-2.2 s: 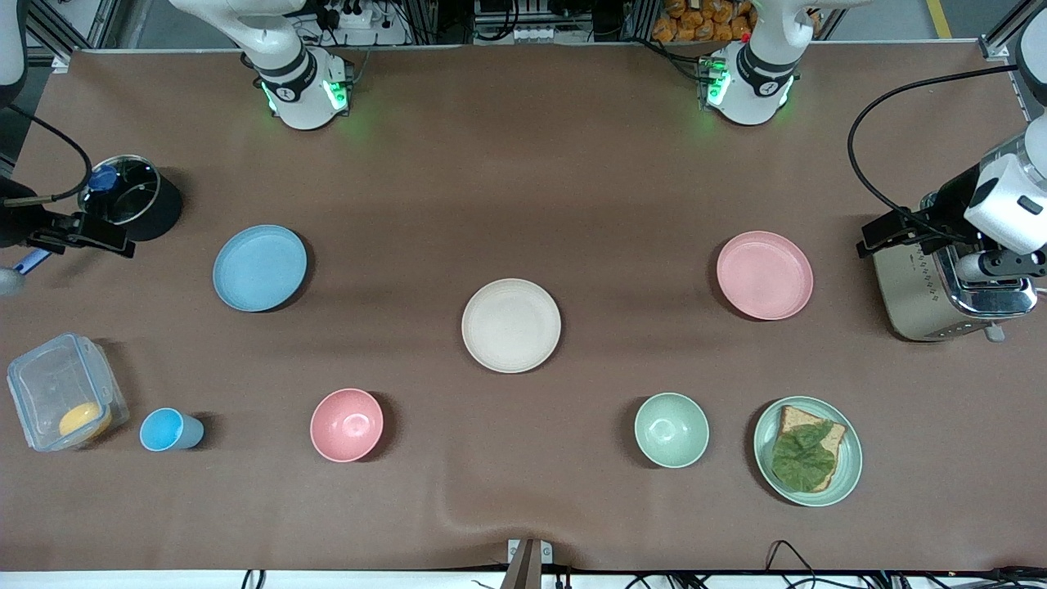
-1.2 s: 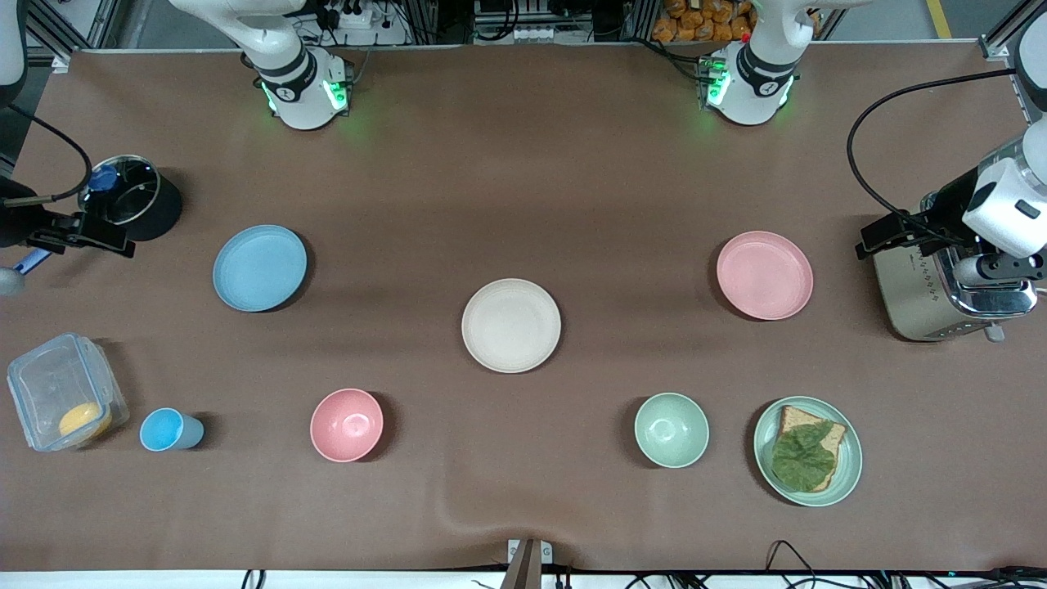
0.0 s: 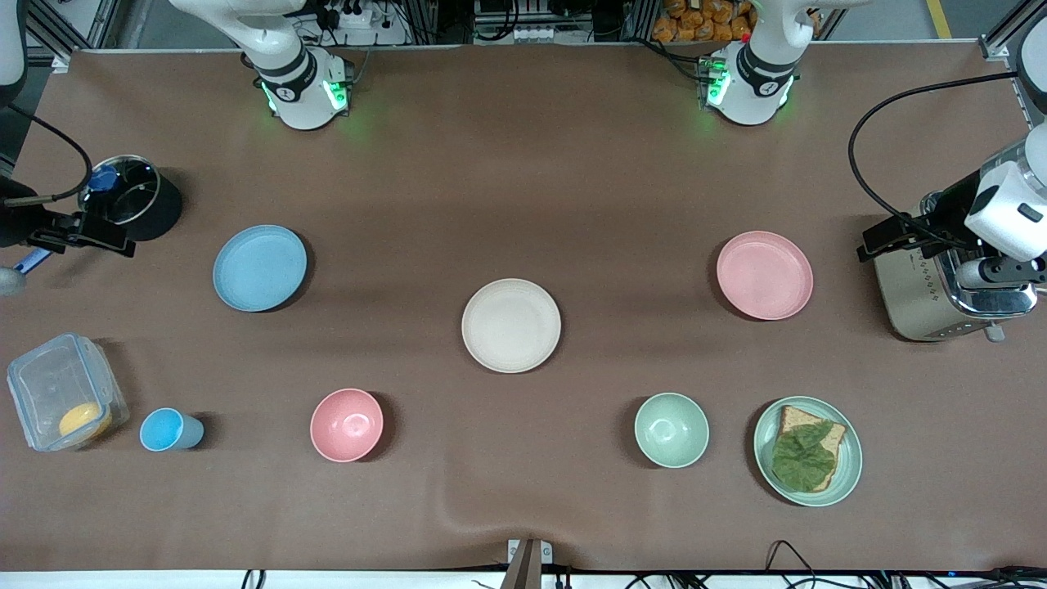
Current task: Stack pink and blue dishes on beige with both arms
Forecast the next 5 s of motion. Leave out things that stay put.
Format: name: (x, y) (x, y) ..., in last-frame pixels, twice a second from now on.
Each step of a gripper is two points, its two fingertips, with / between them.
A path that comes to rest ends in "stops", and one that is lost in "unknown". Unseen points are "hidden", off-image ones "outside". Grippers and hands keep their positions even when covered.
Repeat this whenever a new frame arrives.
pink plate: (764, 275) (764, 275) (764, 275) (764, 275) (764, 275) (764, 275) (764, 275) (749, 287) (692, 308) (621, 318) (567, 318)
robot's left gripper: (863, 257)/(920, 253) (870, 259)/(928, 254) (860, 256)/(918, 253) (818, 287)/(870, 282) (790, 283)/(836, 279) (787, 277)/(830, 274) (794, 272)/(818, 269) (804, 276)/(809, 276) (750, 302)/(752, 302) (622, 318)/(624, 318) (559, 314)/(561, 314)
robot's right gripper: (68, 247)/(130, 250) (68, 247)/(130, 250) (68, 246)/(131, 250) (69, 246)/(132, 250) (41, 244)/(96, 252) (84, 271)/(126, 275) (143, 279)/(176, 278) (190, 278)/(216, 277) (209, 278)/(232, 274) (233, 275)/(237, 272) (233, 276)/(233, 275)

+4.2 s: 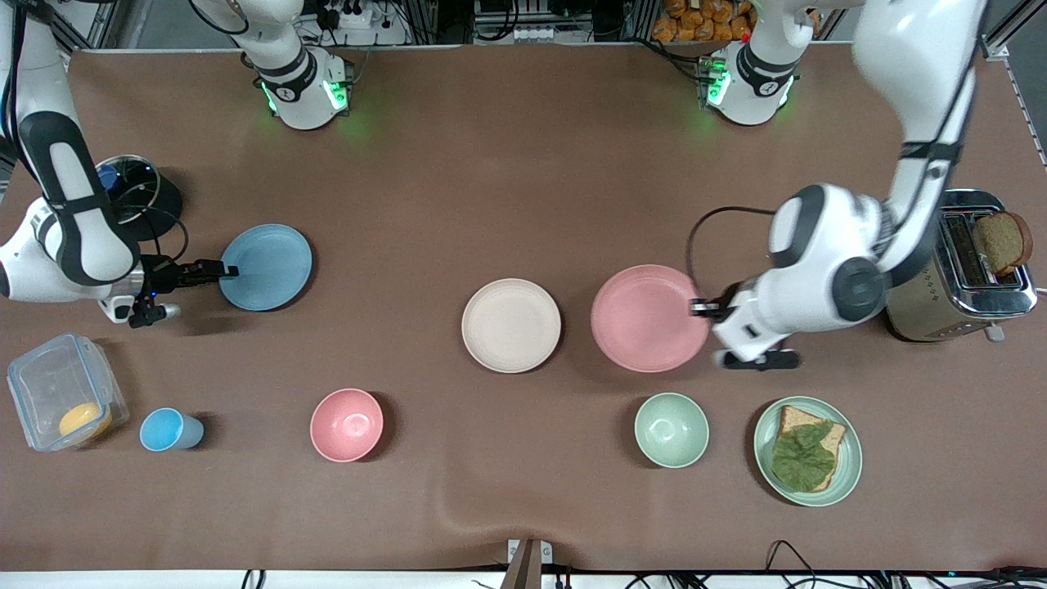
pink plate: (649, 317) (595, 318) (540, 319) (507, 321) (509, 322) (509, 322) (509, 322) (509, 322) hidden hidden hidden
blue plate: (265, 267) (264, 265) (263, 264) (276, 270) (349, 293) (438, 318) (487, 311) (506, 315) stops
robot's left gripper: (697, 312)/(699, 312) (580, 320)/(582, 320) (544, 304)/(547, 305) (559, 329)/(591, 333) (623, 345)/(673, 351) (724, 322)/(783, 329) (801, 289)/(865, 297) (862, 268)/(926, 271) stops
robot's right gripper: (223, 276)/(237, 270) (235, 279)/(235, 278) (224, 279)/(225, 278) (231, 286)/(232, 286) (301, 296)/(302, 296) (390, 316)/(391, 316) (440, 306)/(441, 306) (456, 309)/(457, 309) (447, 308)/(468, 310) (380, 323)/(419, 329) (209, 327)/(253, 335)

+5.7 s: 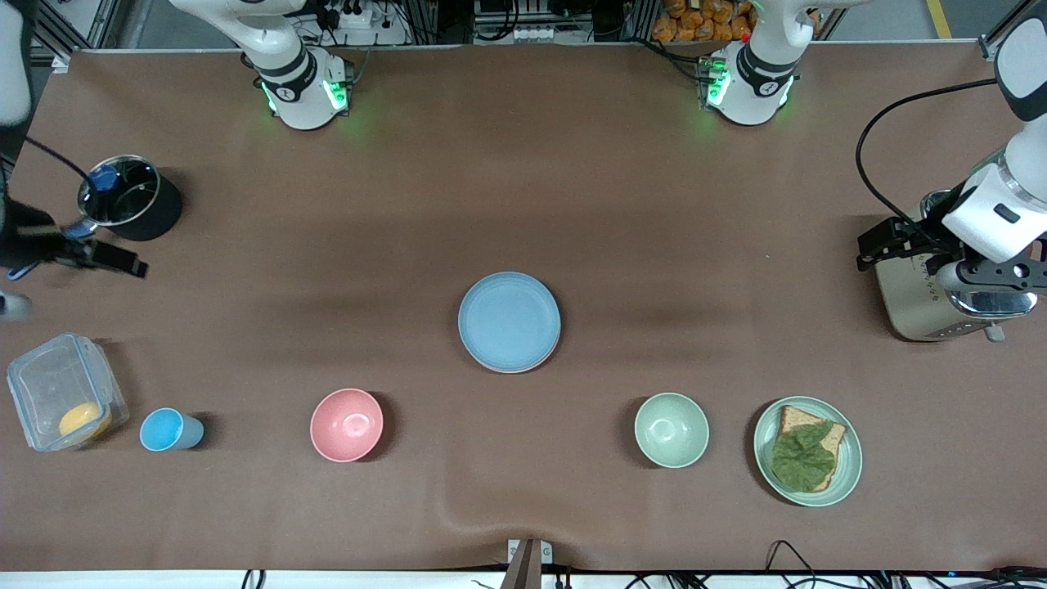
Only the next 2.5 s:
robot's left gripper: (862, 266)/(925, 269) (878, 267)/(941, 268) (881, 267)/(944, 268) (879, 265)/(943, 267) (884, 265)/(947, 266) (891, 272)/(955, 272)
robot's right gripper: (85, 261)/(141, 269) (63, 229)/(123, 237) (75, 235)/(136, 241) (92, 240)/(153, 244) stops

